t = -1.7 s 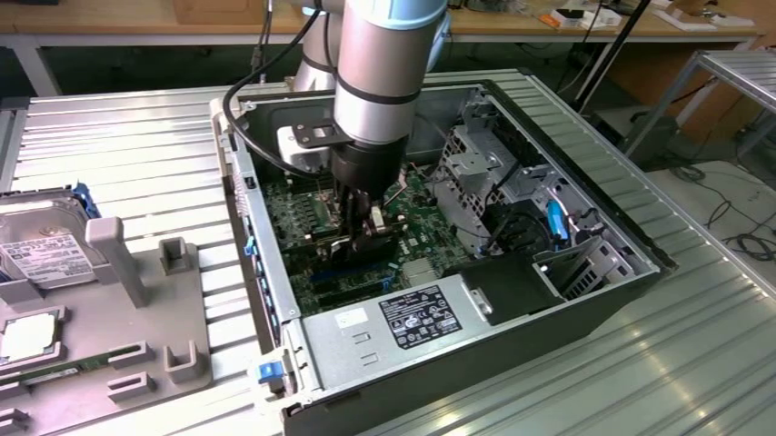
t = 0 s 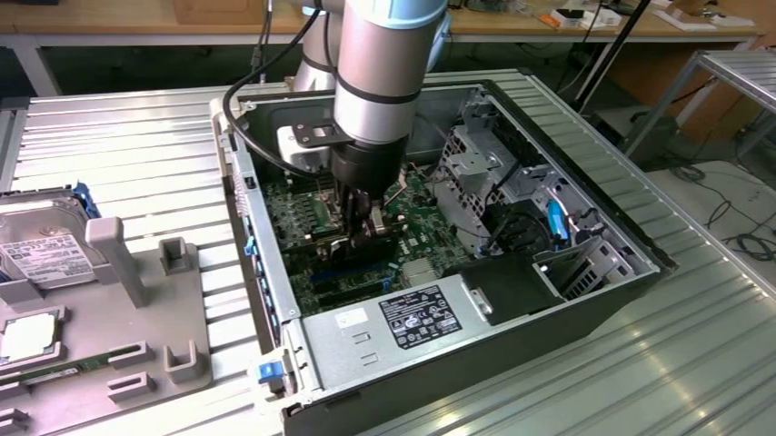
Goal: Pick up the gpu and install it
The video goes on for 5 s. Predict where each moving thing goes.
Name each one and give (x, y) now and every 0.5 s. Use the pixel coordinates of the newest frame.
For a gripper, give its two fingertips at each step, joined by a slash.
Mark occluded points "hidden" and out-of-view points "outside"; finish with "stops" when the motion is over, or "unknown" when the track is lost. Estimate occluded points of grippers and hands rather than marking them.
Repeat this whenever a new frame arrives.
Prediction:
gripper: (349, 240)/(353, 250) (349, 239)/(354, 250) (348, 232)/(356, 250) (349, 223)/(358, 242) (351, 226)/(356, 239) (353, 232)/(353, 232) (353, 232)/(353, 232) (353, 232)/(353, 232) (353, 232)/(353, 232) (354, 233)/(355, 233) (347, 235)/(347, 236)

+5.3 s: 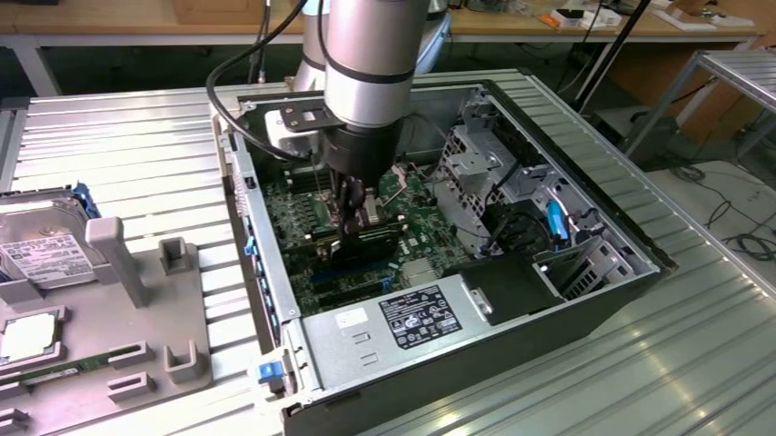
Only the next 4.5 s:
gripper: (347, 236)/(347, 236) (347, 238)/(347, 238) (346, 238)/(346, 239) (346, 239)/(346, 239) (346, 239)/(346, 240) (345, 240)/(345, 241) (345, 240)/(345, 241) (345, 240)/(345, 240) (347, 227)/(347, 227) (349, 215)/(349, 215)

